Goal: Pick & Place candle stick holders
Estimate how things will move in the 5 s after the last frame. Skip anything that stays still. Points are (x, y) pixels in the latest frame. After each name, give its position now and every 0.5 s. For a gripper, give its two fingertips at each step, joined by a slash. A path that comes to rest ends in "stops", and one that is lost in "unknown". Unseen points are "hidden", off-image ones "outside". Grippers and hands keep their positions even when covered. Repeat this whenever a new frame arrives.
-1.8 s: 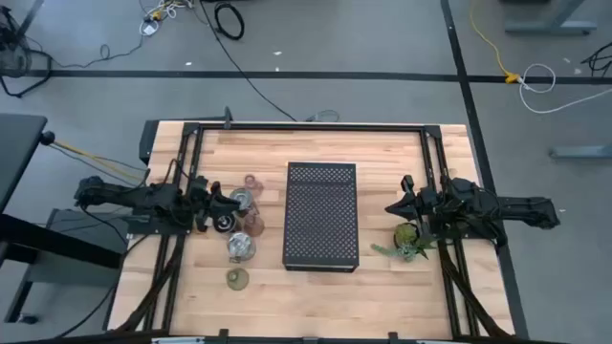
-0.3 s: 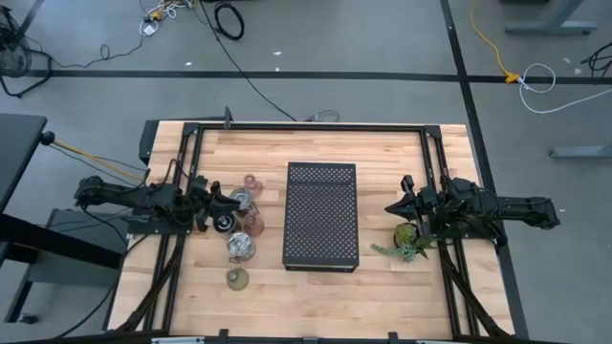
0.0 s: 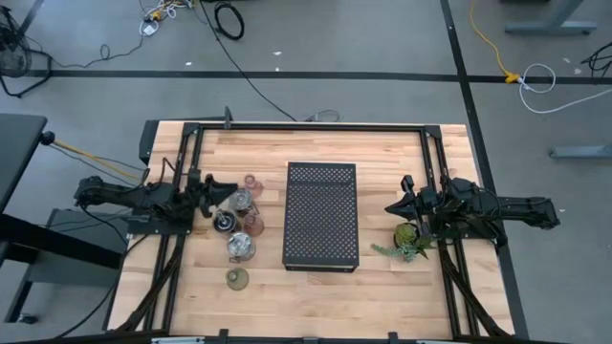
silver candle lantern: (243, 202) (243, 202) (243, 202) (243, 202) (243, 202) (243, 202) (242, 203) (243, 200) (262, 178) (298, 170) (327, 173)
robot's left gripper: (238, 184)/(238, 187) (234, 174)/(234, 175) (220, 169)/(222, 172) (229, 173)/(237, 182) (231, 179)/(241, 188) (225, 189)/(234, 198) (235, 193)/(235, 194) (233, 189)/(233, 189) (252, 163)/(252, 163) (292, 149)/(292, 149) (324, 155)/(324, 155)
robot's right gripper: (387, 210)/(387, 210) (387, 210)/(387, 210) (385, 200)/(385, 200) (386, 186)/(386, 186) (390, 182)/(390, 182) (391, 180)/(391, 180) (391, 180)/(391, 180) (391, 180)/(391, 180) (392, 179)/(392, 179) (406, 172)/(406, 172) (413, 166)/(413, 166)

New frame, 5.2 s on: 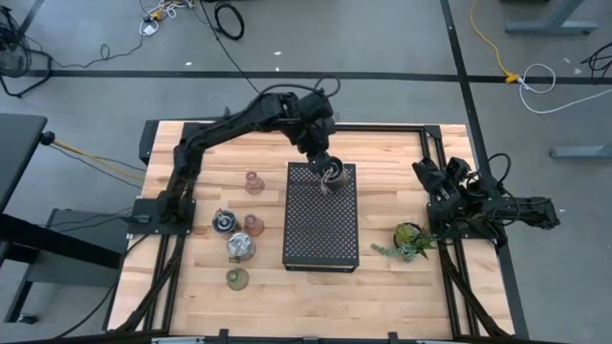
silver candle lantern: (334, 175) (338, 178) (333, 178) (322, 180) (323, 179) (332, 178) stops
robot's left gripper: (327, 158)/(327, 158) (332, 162)/(332, 162) (333, 158)/(335, 162) (324, 153)/(325, 158) (298, 170)/(300, 175) (313, 173)/(315, 178) (294, 165)/(296, 170) (247, 166)/(249, 171) (243, 176)/(246, 179) (249, 171)/(252, 174) (251, 173)/(254, 176)

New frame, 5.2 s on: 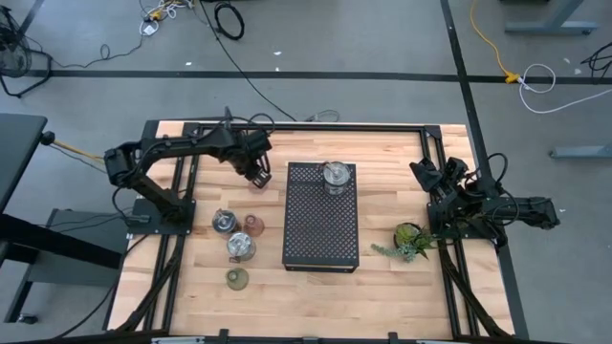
pink glass candlestick holder: (257, 183) (259, 177) (271, 172) (290, 178) (306, 184) (306, 188) (305, 196) (304, 195) (306, 192) (307, 186) (307, 184)
robot's left gripper: (252, 174)/(255, 176) (255, 172)/(256, 173) (268, 153)/(269, 154) (290, 170)/(291, 172) (303, 175)/(304, 176) (303, 171)/(305, 175) (303, 174)/(304, 177) (294, 201)/(295, 204) (303, 202)/(304, 205) (304, 188)/(305, 191) (287, 172)/(288, 175)

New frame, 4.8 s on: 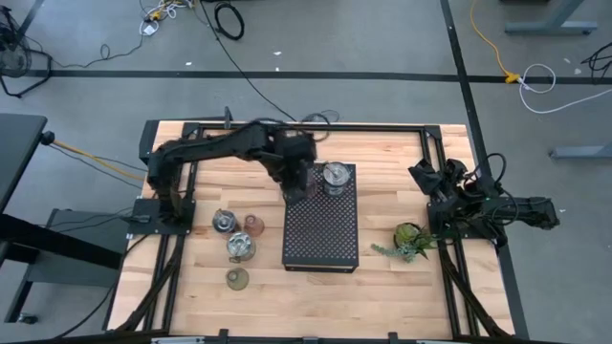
silver candle lantern with orange tag: (227, 223) (227, 223) (227, 223) (227, 223) (227, 223) (230, 226) (227, 215) (252, 207) (302, 217) (329, 206) (337, 208)
robot's left gripper: (296, 182)/(297, 185) (253, 161)/(255, 165) (214, 197)/(216, 200) (208, 214)/(212, 216) (210, 215)/(220, 220) (218, 221)/(219, 222) (213, 208)/(213, 208) (236, 187)/(236, 187) (291, 195)/(291, 195) (320, 188)/(320, 188) (328, 192)/(328, 192)

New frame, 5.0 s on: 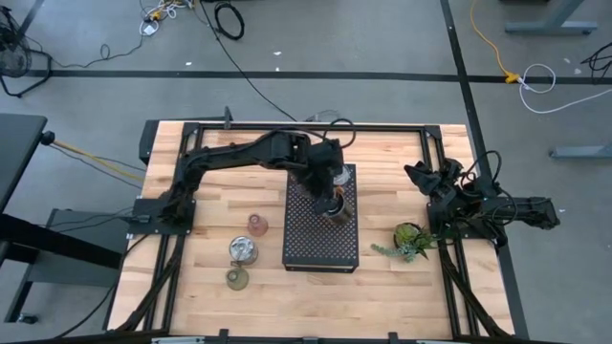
robot's left gripper: (328, 192)/(328, 192) (329, 192)/(329, 193) (333, 189)/(334, 190) (340, 189)/(341, 191) (307, 190)/(308, 191) (258, 197)/(259, 197) (249, 213)/(250, 213) (244, 212)/(250, 217) (248, 210)/(256, 217) (250, 217)/(254, 220) (246, 212)/(247, 214)

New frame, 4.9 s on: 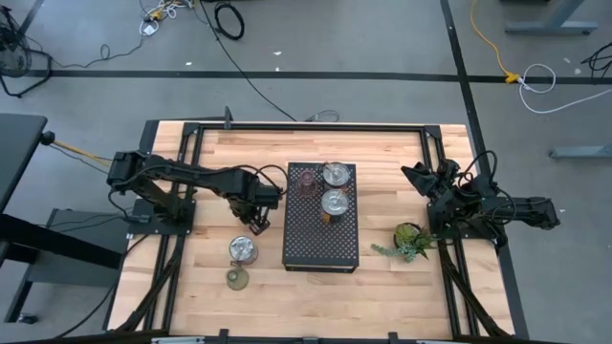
pink glass candlestick holder: (256, 226) (264, 206) (289, 208) (302, 209) stops
robot's left gripper: (247, 216)/(248, 217) (263, 196)/(264, 198) (292, 196)/(293, 198) (297, 200)/(298, 202) (301, 196)/(303, 199) (308, 196)/(308, 196) (303, 184)/(304, 185) (265, 199)/(265, 201) (219, 233)/(225, 237) (221, 241)/(232, 247) (227, 245)/(235, 250)

